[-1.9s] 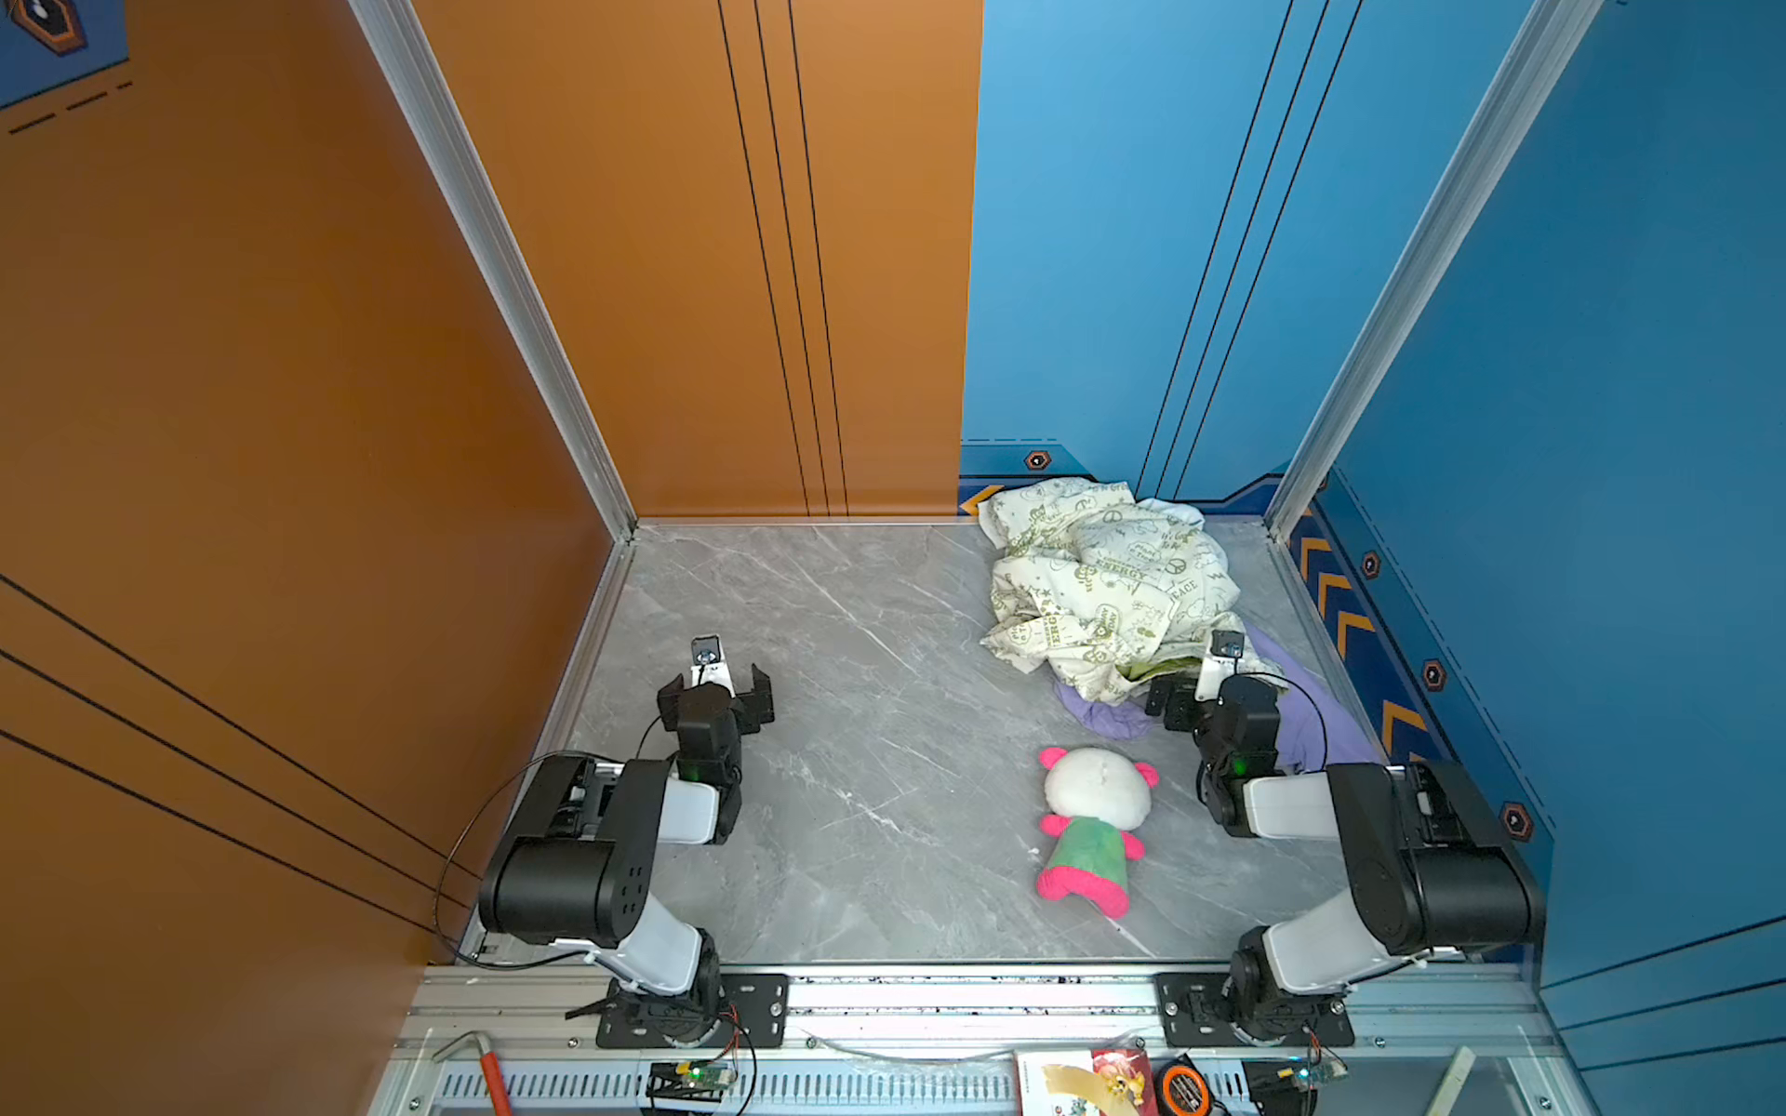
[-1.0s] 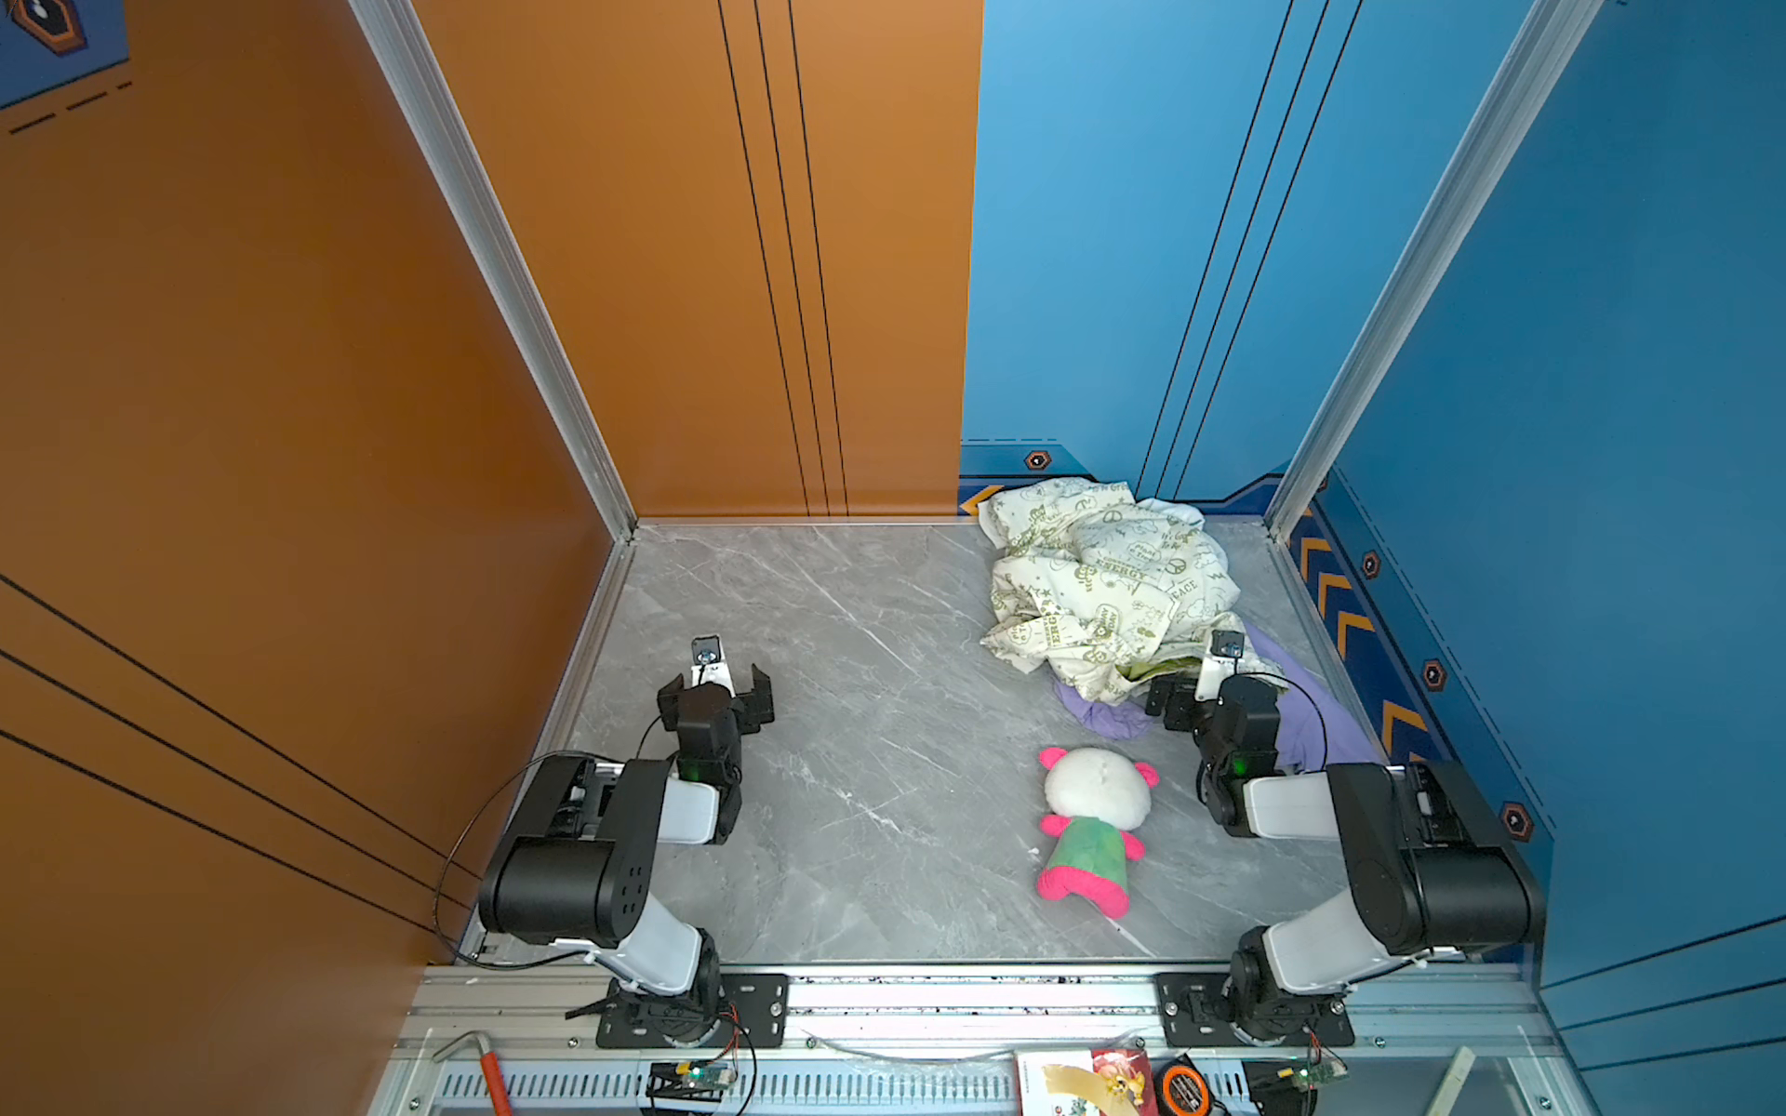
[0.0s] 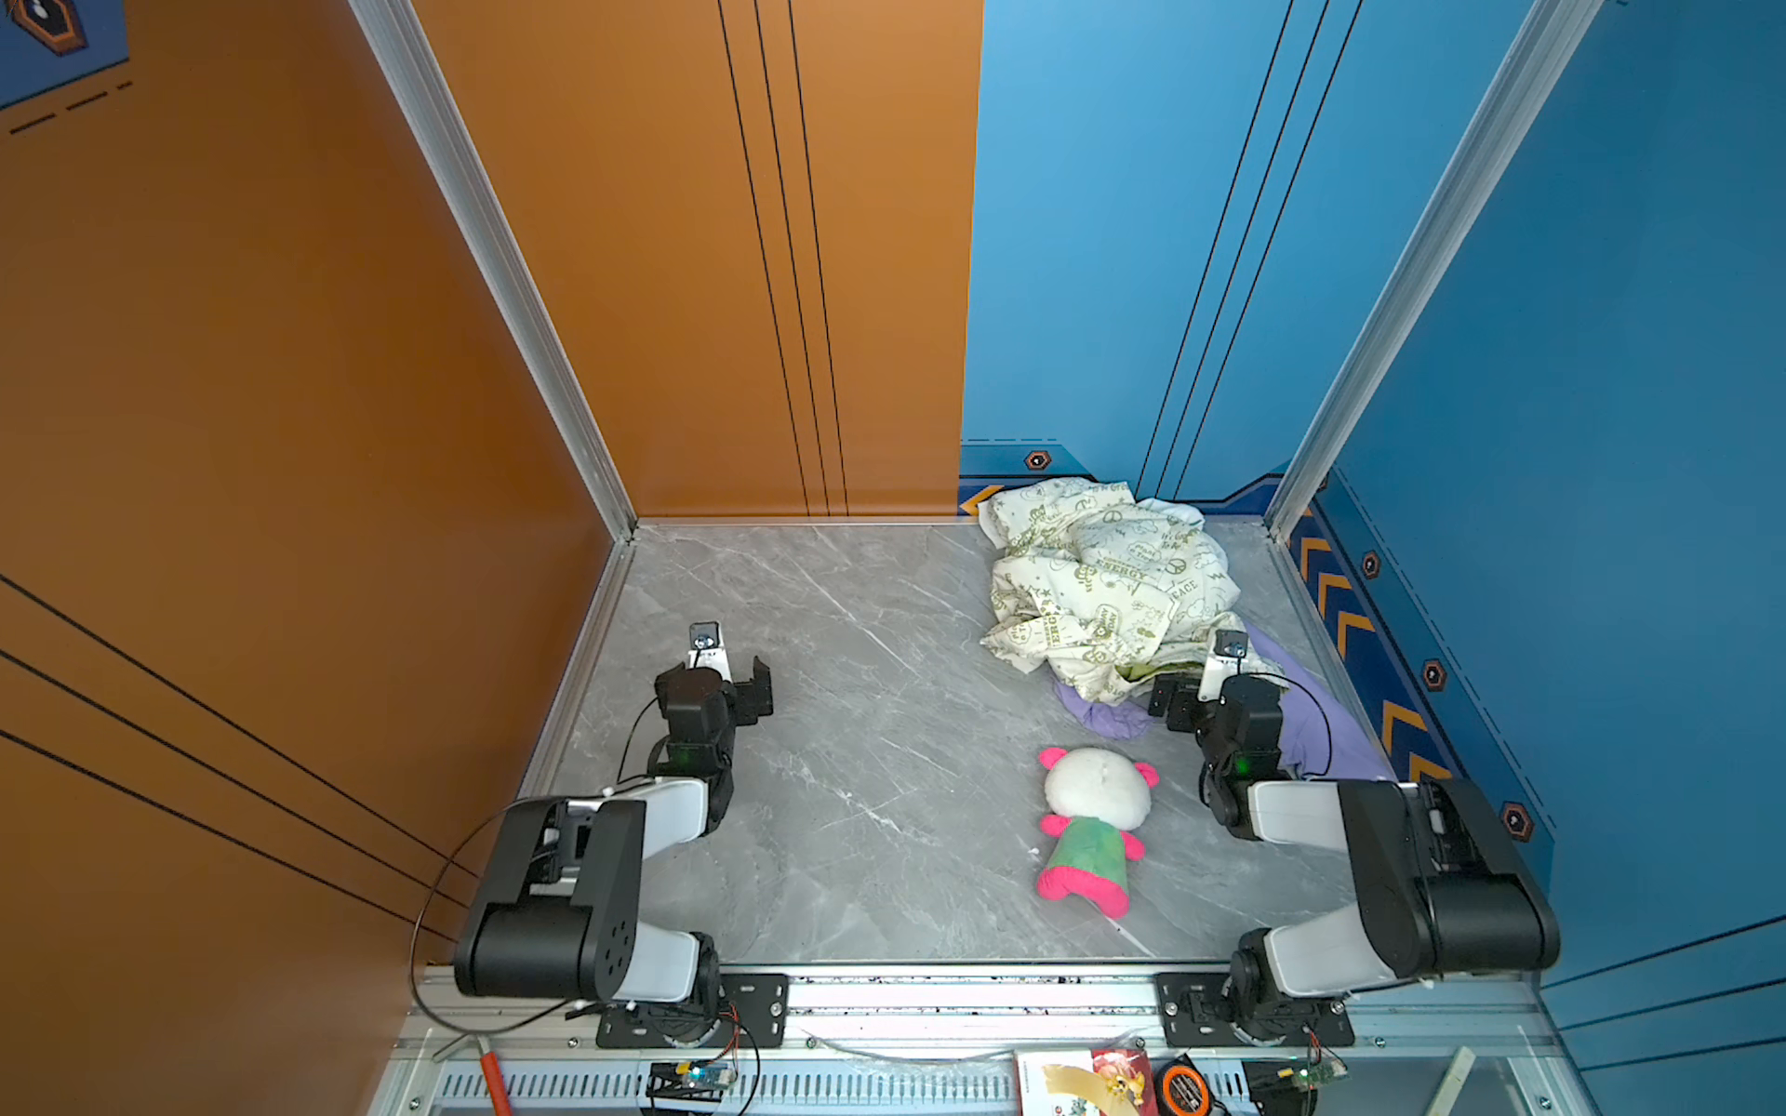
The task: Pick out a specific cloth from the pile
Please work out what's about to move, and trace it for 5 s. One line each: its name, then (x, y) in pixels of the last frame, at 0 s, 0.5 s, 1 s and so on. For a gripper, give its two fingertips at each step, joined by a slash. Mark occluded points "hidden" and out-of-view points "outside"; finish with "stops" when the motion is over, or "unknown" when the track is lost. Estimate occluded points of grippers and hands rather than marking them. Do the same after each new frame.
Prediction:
purple cloth: (1228, 697) (1261, 697) (1257, 693) (1256, 692) (1256, 692) (1256, 692) (1256, 692) (1259, 691) (1261, 686) (1258, 672) (1254, 639)
green-patterned cream cloth: (1108, 583) (1111, 608) stops
left gripper: (678, 664)/(759, 656) (678, 619)/(773, 625) stops
right gripper: (1158, 678)/(1228, 675) (1211, 639)/(1278, 656) (1260, 688)/(1311, 674) (1290, 720)/(1328, 678) (1290, 741)/(1320, 707) (1287, 754)/(1313, 723) (1290, 755)/(1308, 735) (1297, 747)/(1308, 738) (1317, 719)/(1326, 711) (1315, 678)/(1325, 668) (1302, 610)/(1313, 598)

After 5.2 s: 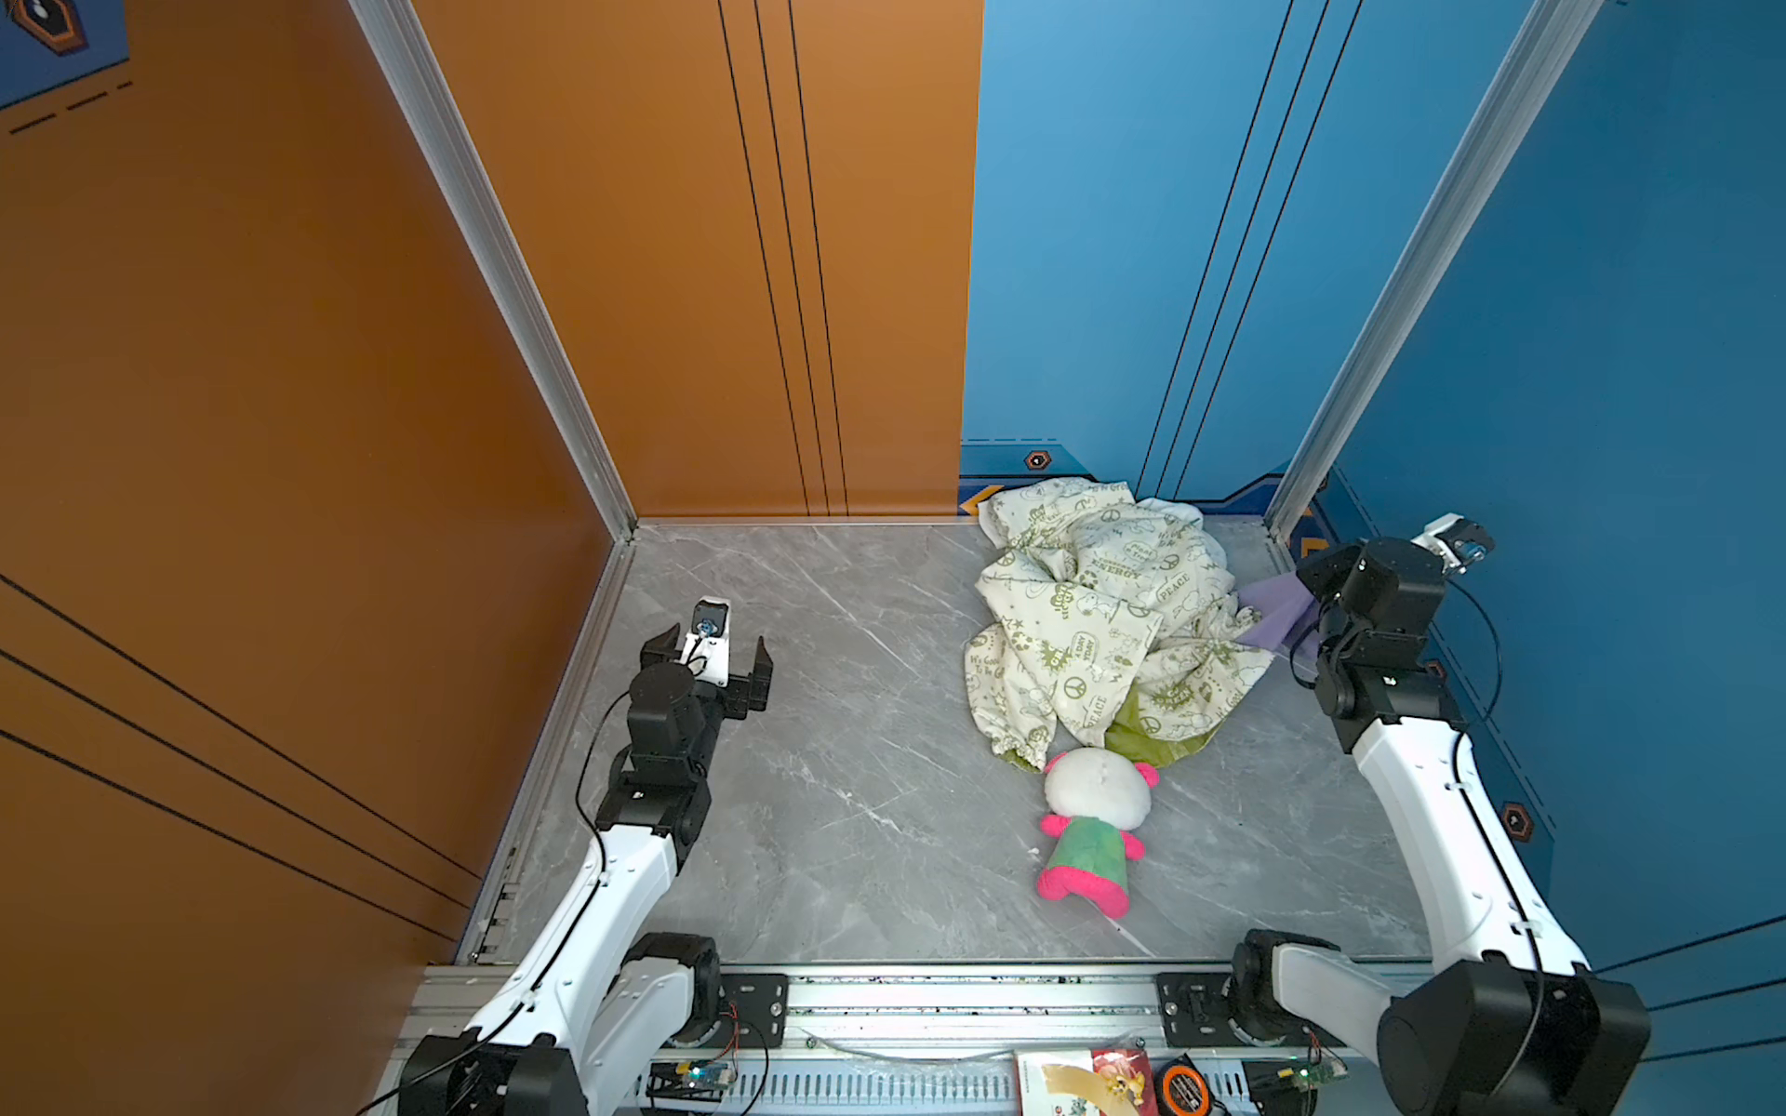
purple cloth: (1253, 619) (1238, 574) (1175, 562) (1103, 631) (1078, 660) (1073, 663) (1072, 664) (1072, 664) (1094, 662) (1131, 659) (1181, 623)
left gripper: (675, 625)/(762, 636) (675, 625)/(762, 636) (676, 625)/(762, 637) (682, 625)/(765, 640) (687, 624)/(771, 642) (696, 623)/(780, 644) (704, 622)/(786, 647) stops
right gripper: (1298, 572)/(1309, 561) (1284, 479)/(1295, 468) (1159, 432)/(1173, 430) (931, 627)/(950, 662) (991, 634)/(1011, 672) (1110, 594)/(1110, 630) (1131, 608)/(1132, 638) (1130, 632)/(1135, 648) (1151, 617)/(1158, 620) (1180, 582)/(1191, 571) (1217, 526)/(1231, 512)

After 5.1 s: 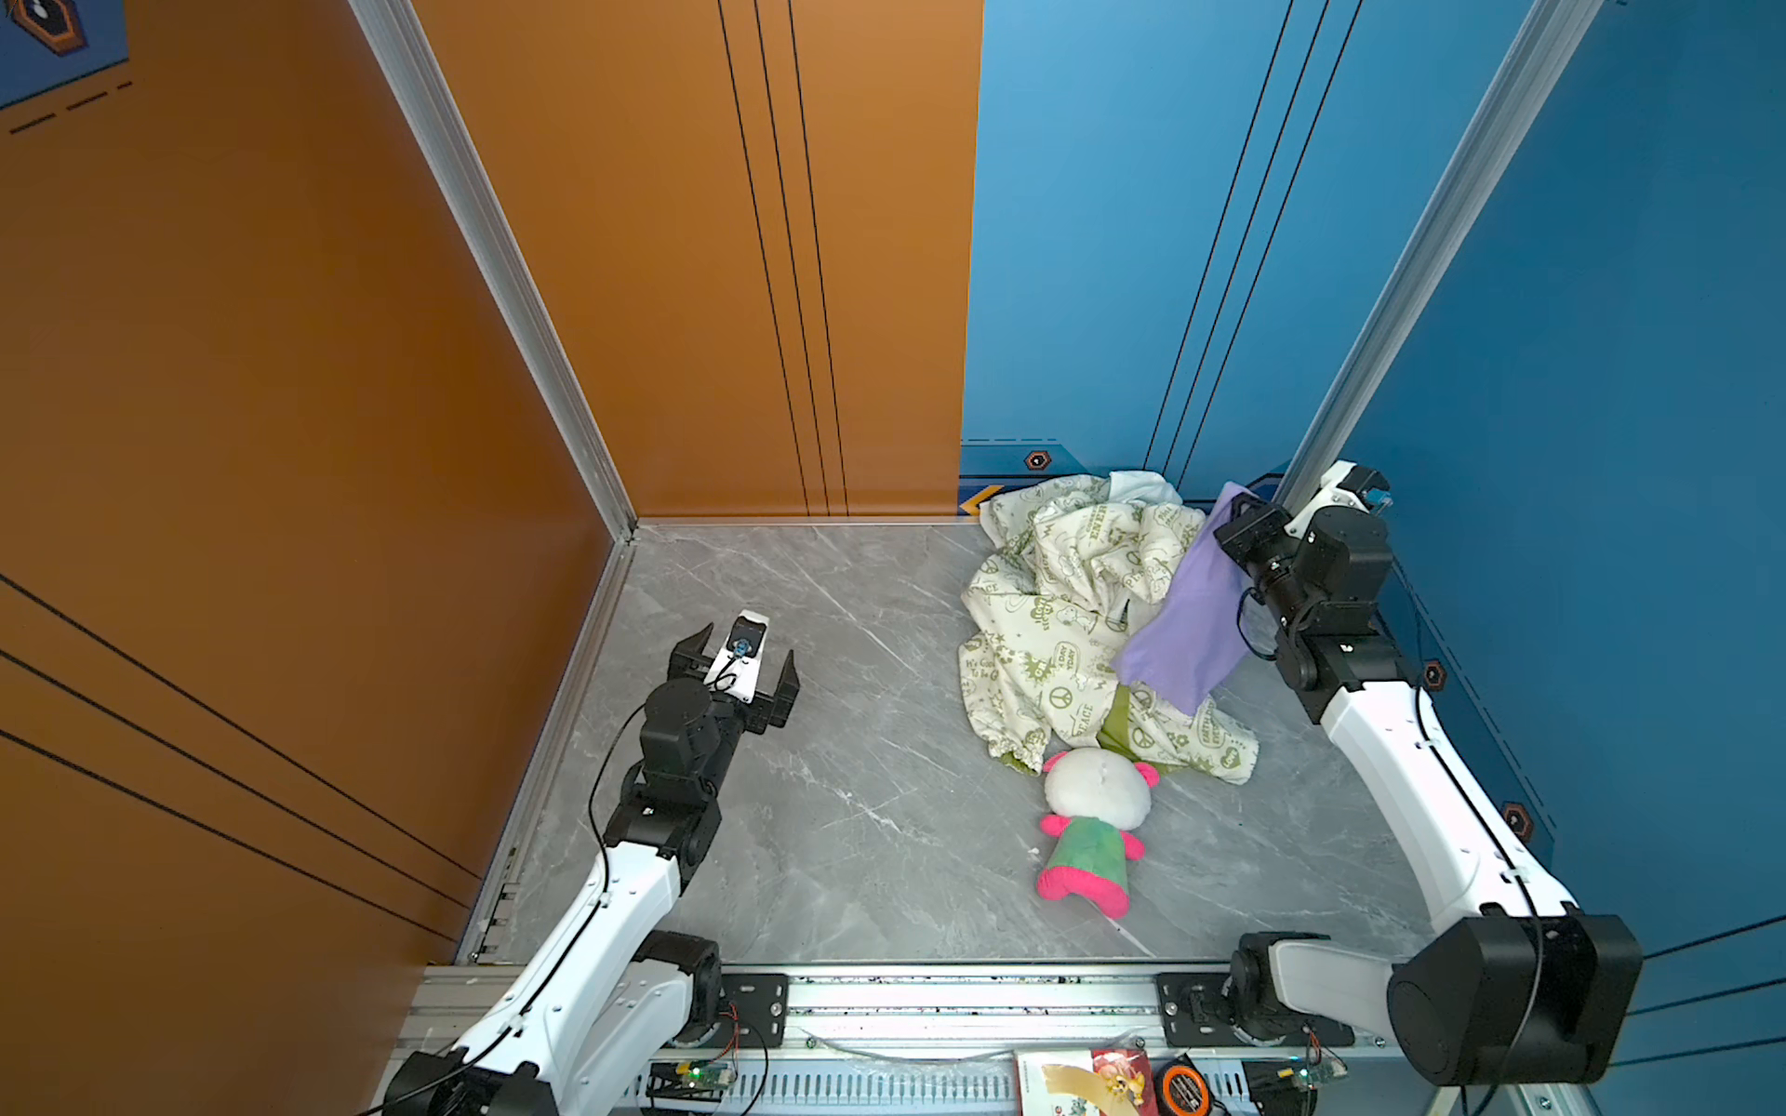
purple cloth: (1192, 614) (1204, 588) (1227, 562) (1184, 531) (1047, 604) (957, 664) (957, 664) (957, 664) (960, 651) (938, 618) (879, 608)
right gripper: (1225, 513)/(1239, 499) (1252, 484)/(1266, 470) (1283, 431)/(1296, 418) (1165, 375)/(1177, 365) (1004, 480)/(1023, 497) (961, 585)/(984, 622) (1029, 631)/(1046, 665) (1031, 651)/(1042, 677) (1024, 585)/(1030, 603) (928, 455)/(938, 459) (801, 415)/(812, 406)

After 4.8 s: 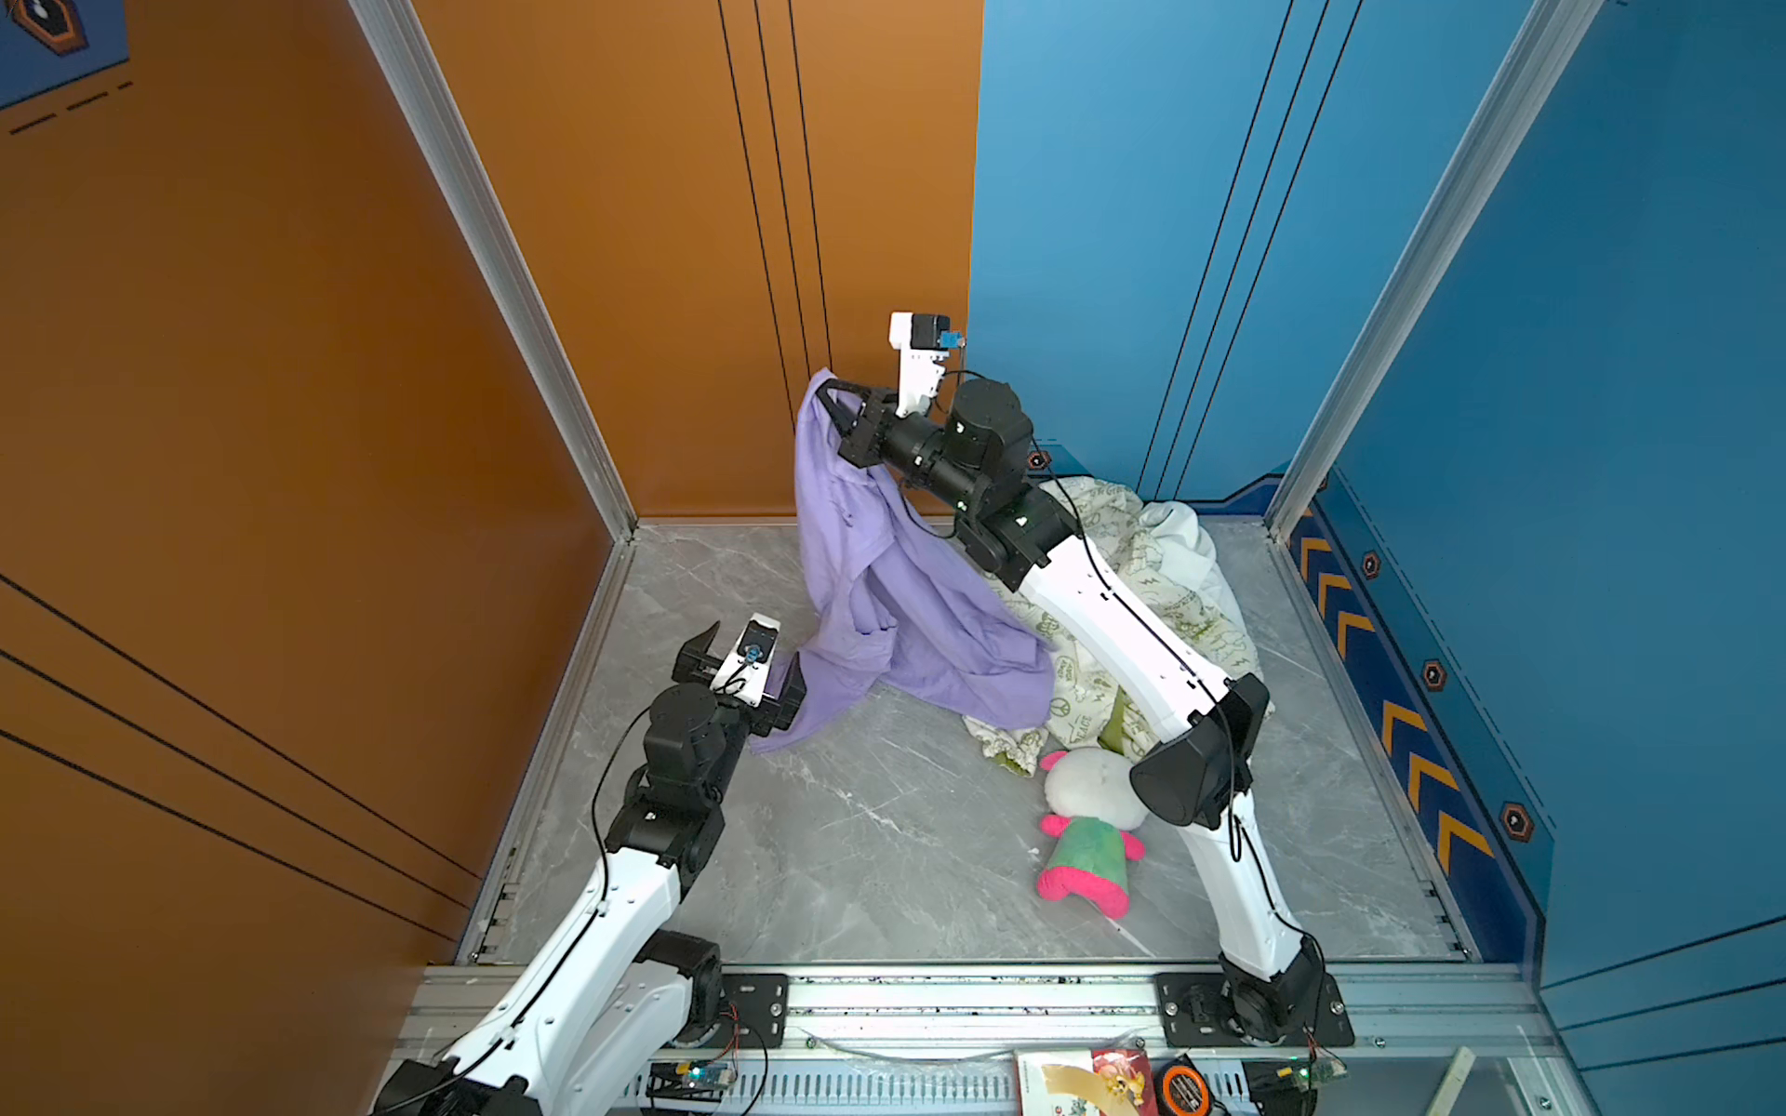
purple cloth: (896, 600) (872, 632) (879, 670) (879, 670) (879, 670) (874, 669) (858, 665) (798, 661) (745, 681) stops
left gripper: (720, 622)/(798, 650) (717, 622)/(797, 650) (736, 625)/(811, 659) (818, 641)/(878, 678) (936, 666)/(972, 684) (970, 677)/(991, 685) (923, 650)/(941, 656) (759, 617)/(776, 622) (675, 703)/(687, 695) (653, 631)/(692, 667) (737, 618)/(768, 657)
right gripper: (818, 393)/(829, 382) (826, 484)/(836, 490) (916, 582)/(931, 622) (982, 576)/(1006, 624) (1066, 600)/(1087, 655) (1105, 612)/(1125, 670) (1105, 613)/(1125, 670) (1099, 608)/(1119, 667) (1094, 605)/(1113, 664) stops

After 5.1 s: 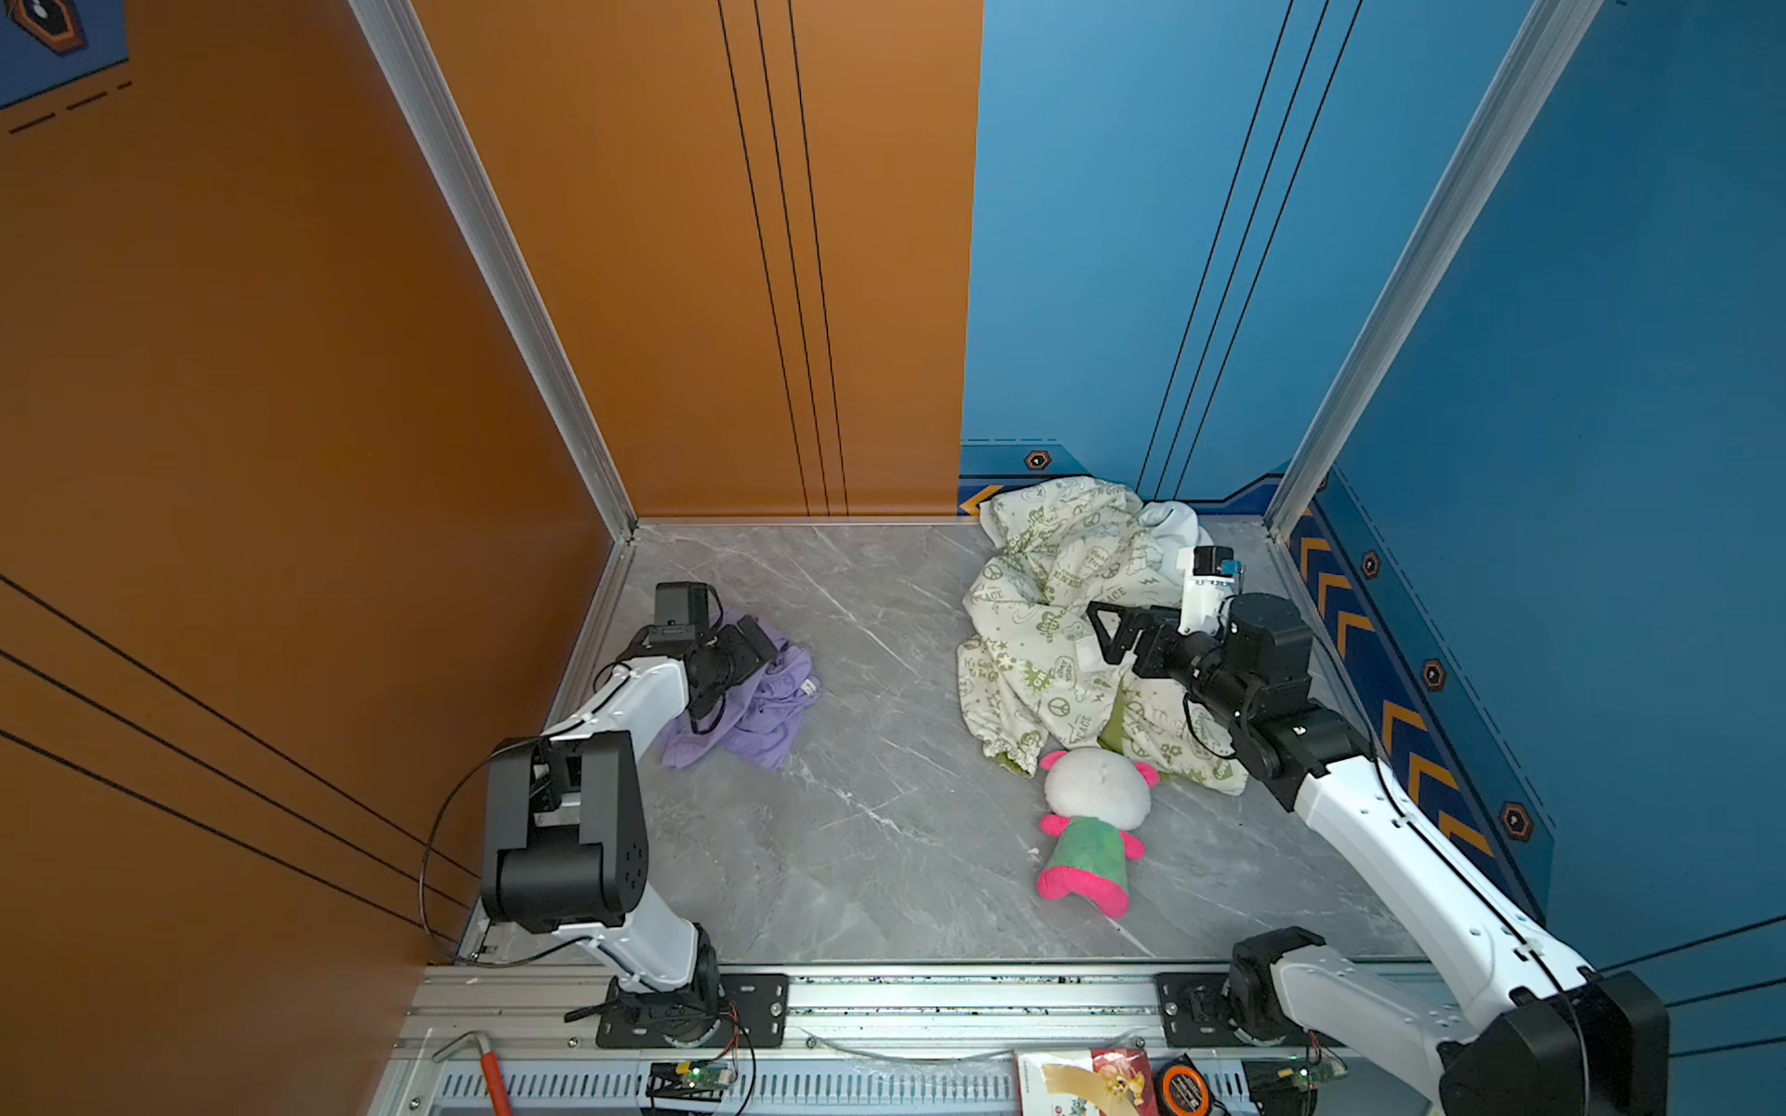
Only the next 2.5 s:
left gripper: (748, 617)/(779, 656) (740, 631)/(775, 661) (675, 658)/(728, 647) (652, 695)/(734, 671) (669, 681)/(746, 666) (681, 672)/(756, 664)
right gripper: (1086, 603)/(1108, 661) (1094, 610)/(1112, 666) (1139, 633)/(1144, 689) (1162, 680)/(1207, 697) (1149, 675)/(1215, 679) (1147, 670)/(1217, 675)

